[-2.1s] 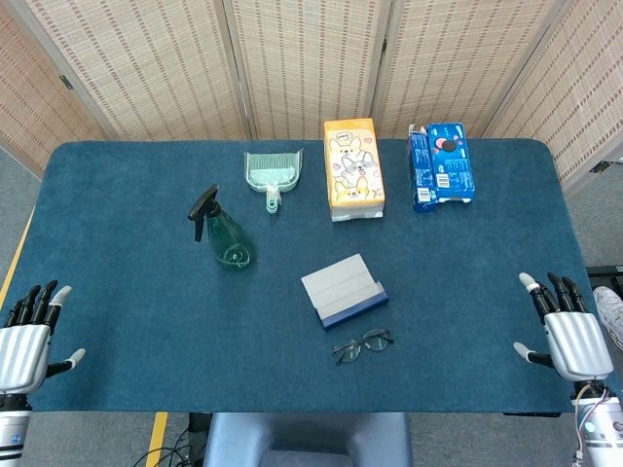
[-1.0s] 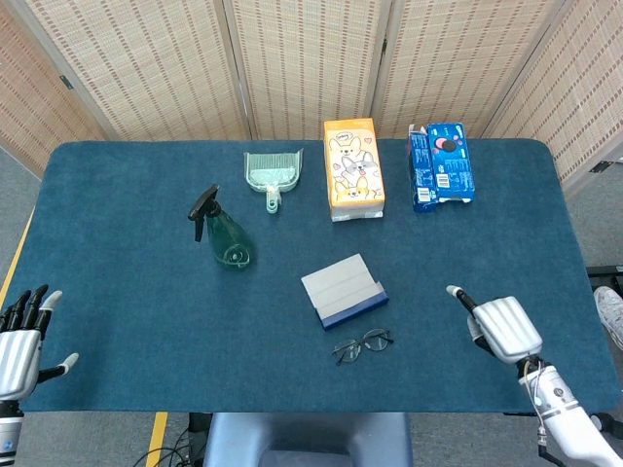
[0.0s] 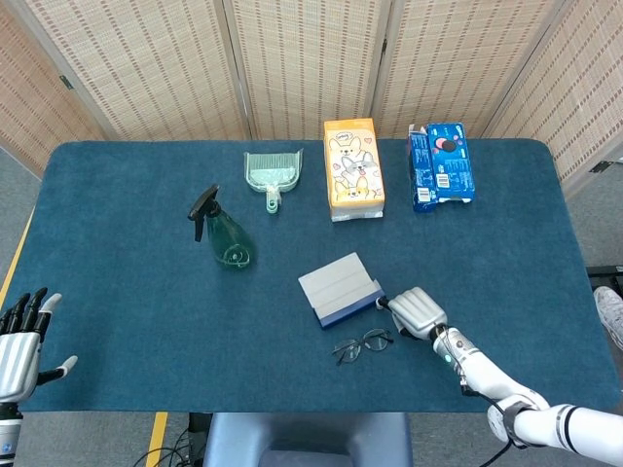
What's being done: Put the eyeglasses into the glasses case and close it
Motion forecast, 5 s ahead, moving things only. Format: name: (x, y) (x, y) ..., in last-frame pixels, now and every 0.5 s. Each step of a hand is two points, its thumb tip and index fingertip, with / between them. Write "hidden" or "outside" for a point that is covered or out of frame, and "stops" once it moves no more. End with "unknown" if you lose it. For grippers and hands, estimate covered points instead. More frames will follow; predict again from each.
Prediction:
blue folding glasses case: (342, 290) (322, 284) (322, 284) (333, 290) (355, 302) (360, 302) (354, 310) (343, 326) (345, 323) (354, 306) (358, 295)
black-framed eyeglasses: (362, 346) (362, 346) (362, 346) (365, 347) (372, 349) (373, 351) (376, 354) (384, 361) stops
right robot hand: (395, 318)/(379, 304) (374, 301)/(357, 286) (349, 310)/(331, 295) (352, 315)/(336, 302) (390, 305)/(377, 290) (405, 280)/(390, 260) (377, 287)/(361, 267) (348, 306)/(326, 281) (361, 313)/(335, 269) (367, 287)/(343, 241) (364, 284)/(340, 240)

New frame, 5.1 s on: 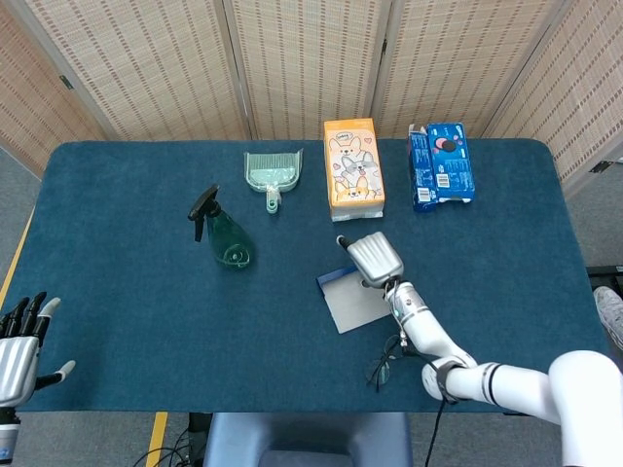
black-framed eyeglasses: (386, 361) (386, 361) (386, 361) (386, 361) (385, 358) (383, 342) (373, 312) (358, 302) stops
right robot hand: (364, 283)/(340, 239) (375, 320)/(355, 294) (392, 360)/(368, 340) (392, 362)/(371, 346) (385, 359)/(369, 346) (380, 343)/(368, 330) (375, 311)/(364, 294) (370, 305)/(356, 283) (373, 310)/(358, 287) (372, 316)/(357, 294) (370, 315)/(354, 293)

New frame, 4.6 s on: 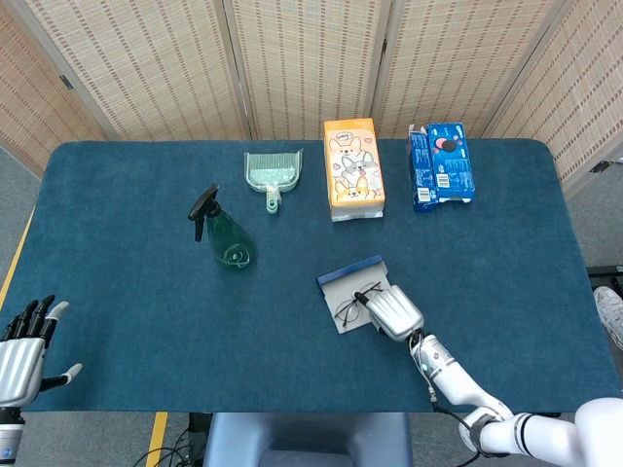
black-framed eyeglasses: (358, 303) (359, 304) (360, 304) (360, 304) (360, 304) (354, 295) (351, 288) (349, 282) (349, 282) (349, 282) (344, 278)
right robot hand: (371, 317)/(355, 296) (370, 314)/(353, 292) (379, 319)/(363, 295) (373, 319)/(357, 298) (379, 324)/(362, 302) (370, 315)/(352, 293) (369, 308)/(351, 285) (374, 306)/(356, 278) (389, 318)/(370, 280) (389, 318)/(371, 279) (384, 311)/(367, 278)

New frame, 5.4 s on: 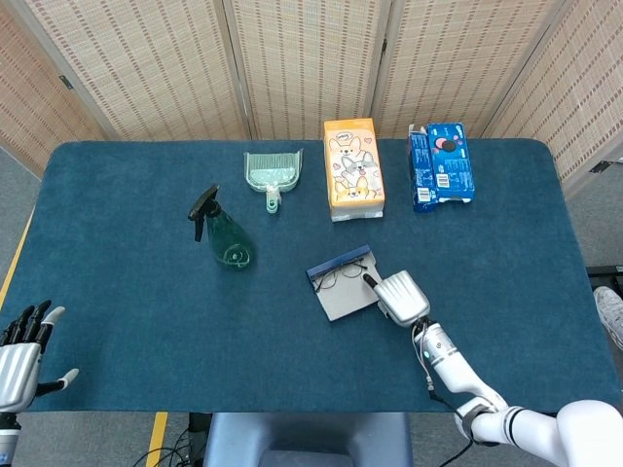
blue folding glasses case: (347, 282) (345, 278) (348, 284) (354, 299) (345, 301) (329, 292) (316, 284) (310, 283) stops
black-framed eyeglasses: (340, 273) (339, 273) (343, 282) (350, 300) (343, 304) (328, 296) (315, 286) hidden hidden hidden hidden
right robot hand: (380, 305)/(364, 276) (370, 299)/(356, 275) (369, 304)/(360, 285) (374, 313)/(366, 294) (365, 310)/(358, 290) (350, 299)/(340, 280) (333, 288)/(321, 269) (317, 283)/(303, 260) (312, 280)/(290, 247) (313, 281)/(288, 244) (317, 287)/(298, 260)

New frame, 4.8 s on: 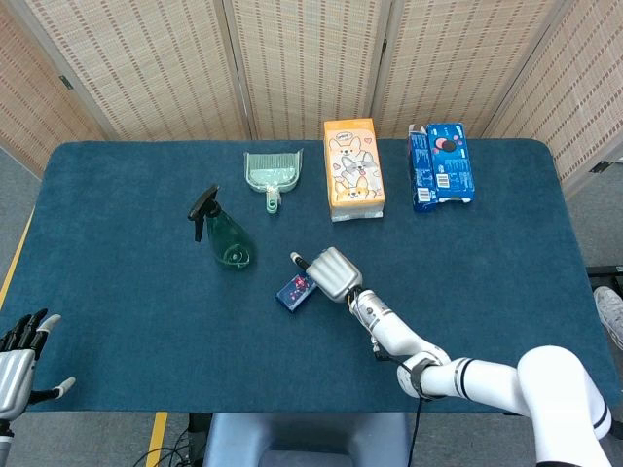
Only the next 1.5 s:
left robot hand: (74, 379)/(59, 316) (69, 381)/(54, 318) (75, 377)/(61, 315) (80, 365)/(65, 303)
right robot hand: (317, 286)/(293, 255) (317, 288)/(306, 269) (331, 286)/(311, 256) (386, 282)/(363, 237)

